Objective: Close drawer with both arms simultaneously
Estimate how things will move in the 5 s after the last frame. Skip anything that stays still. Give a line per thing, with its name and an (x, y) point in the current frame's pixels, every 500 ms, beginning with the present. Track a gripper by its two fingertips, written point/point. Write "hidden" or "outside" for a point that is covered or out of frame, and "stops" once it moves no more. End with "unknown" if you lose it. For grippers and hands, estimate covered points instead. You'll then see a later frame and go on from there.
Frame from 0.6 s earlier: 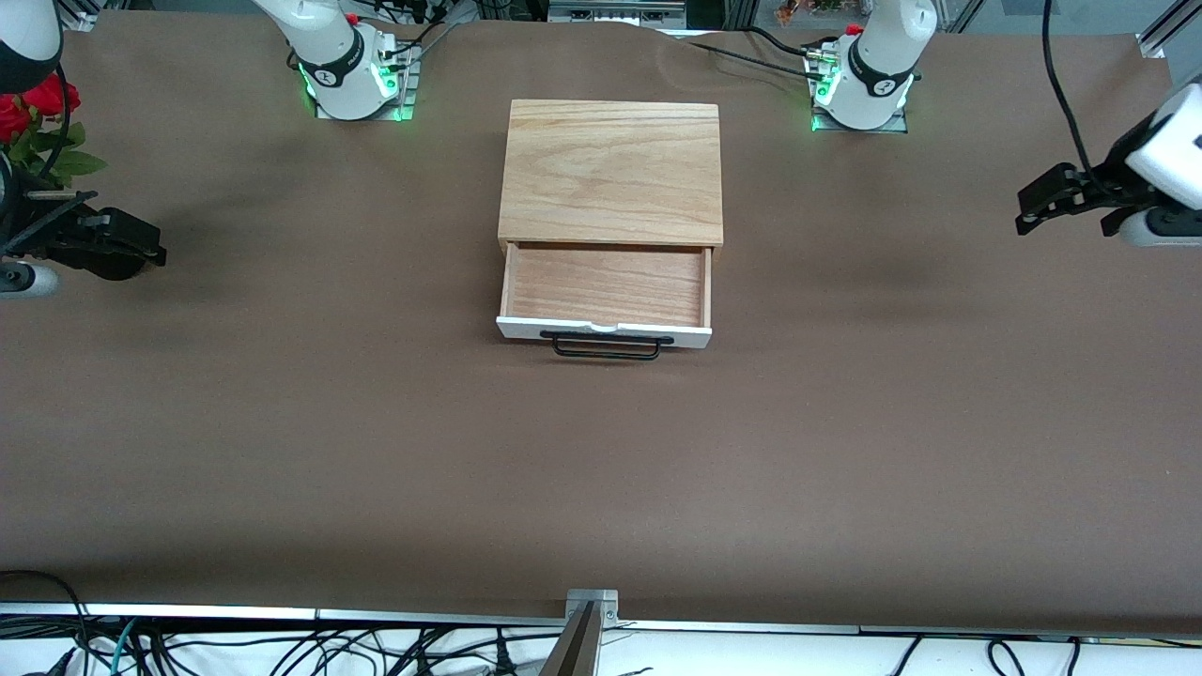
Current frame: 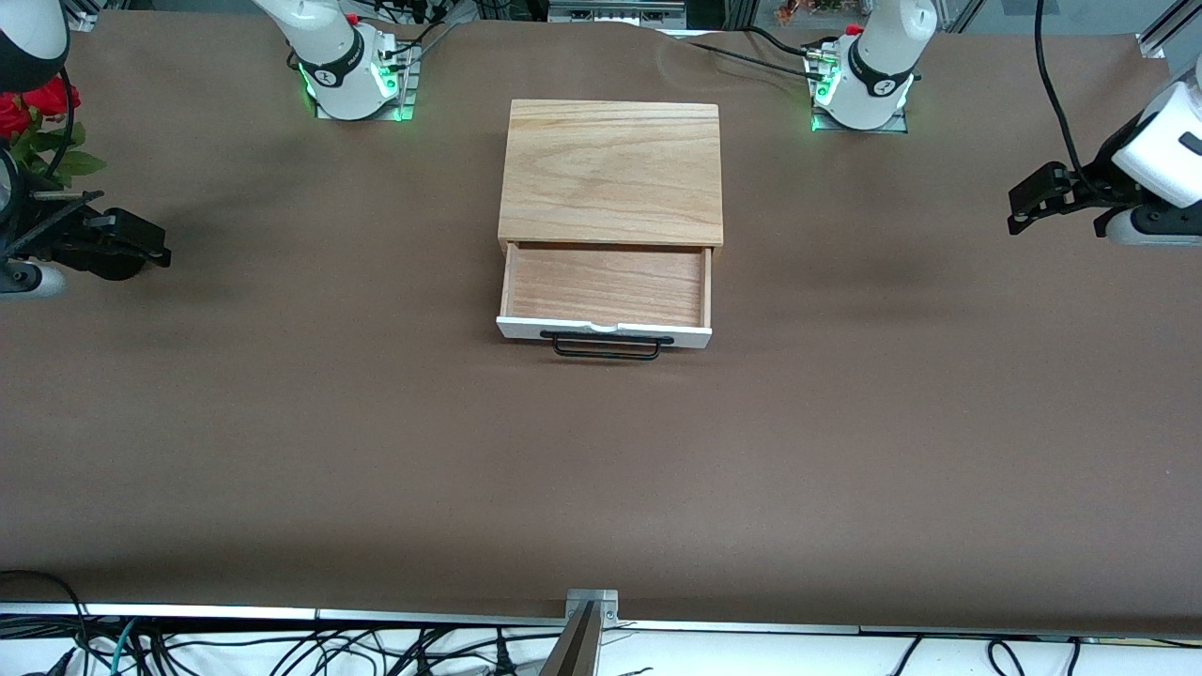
robot's left gripper: (1013, 227)/(1093, 229) (1027, 227)/(1102, 228) (1027, 227)/(1102, 228) (1027, 227)/(1102, 228) (1027, 227)/(1101, 228) (1027, 227)/(1101, 228) (985, 229)/(1057, 235) (922, 272)/(980, 279) (807, 316)/(859, 323) (717, 350)/(764, 355) (679, 366)/(725, 367)
robot's right gripper: (90, 265)/(166, 261) (90, 265)/(166, 262) (90, 265)/(165, 262) (90, 265)/(166, 262) (90, 266)/(166, 262) (109, 271)/(183, 266) (221, 304)/(285, 291) (380, 353)/(435, 332) (454, 369)/(505, 345) (496, 365)/(544, 341) (510, 361)/(557, 337)

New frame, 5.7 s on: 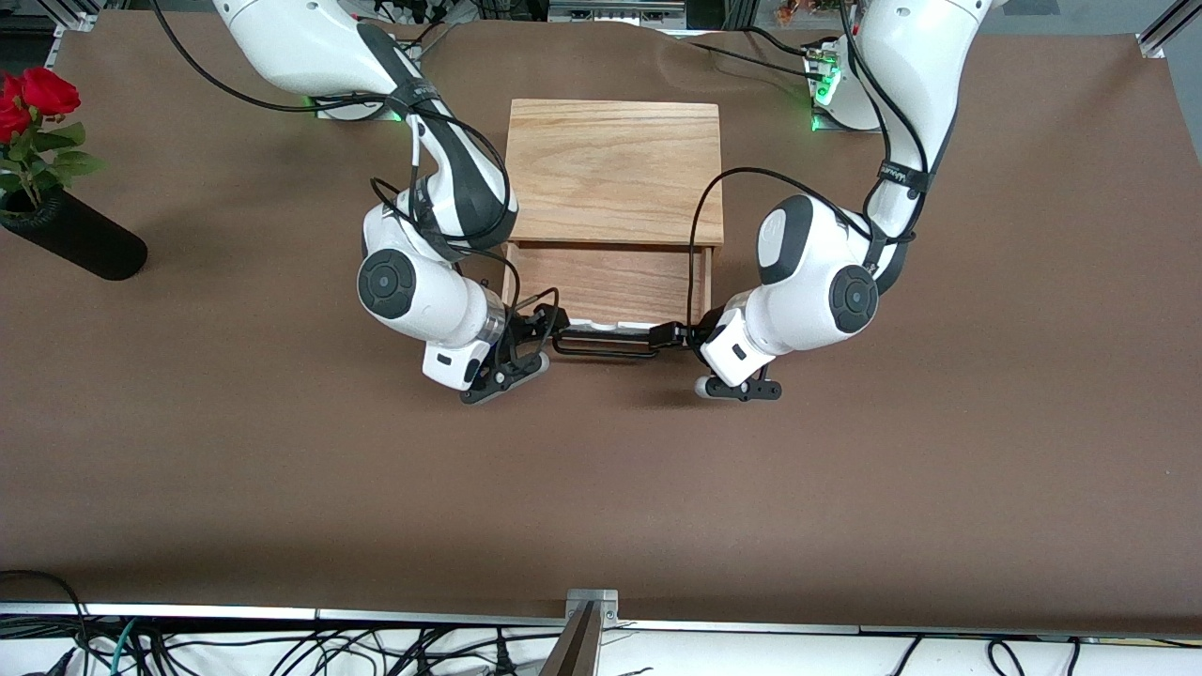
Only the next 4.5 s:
wooden drawer with white front and black handle: (607, 280) (608, 256) (609, 234) (610, 215) (610, 203) stops
robot's left gripper: (649, 344)/(696, 348) (650, 329)/(696, 334) (653, 290)/(699, 296) (660, 264)/(706, 271) (662, 259)/(708, 265) (715, 287)/(762, 292) (815, 275)/(876, 286) (929, 252)/(1000, 266) (979, 258)/(1054, 270) (988, 250)/(1063, 259)
robot's right gripper: (512, 359)/(559, 335) (516, 345)/(562, 321) (524, 307)/(568, 280) (523, 280)/(565, 253) (520, 277)/(563, 250) (509, 284)/(553, 254) (405, 339)/(461, 313) (207, 345)/(274, 332) (76, 314)/(163, 307) (51, 267)/(132, 266)

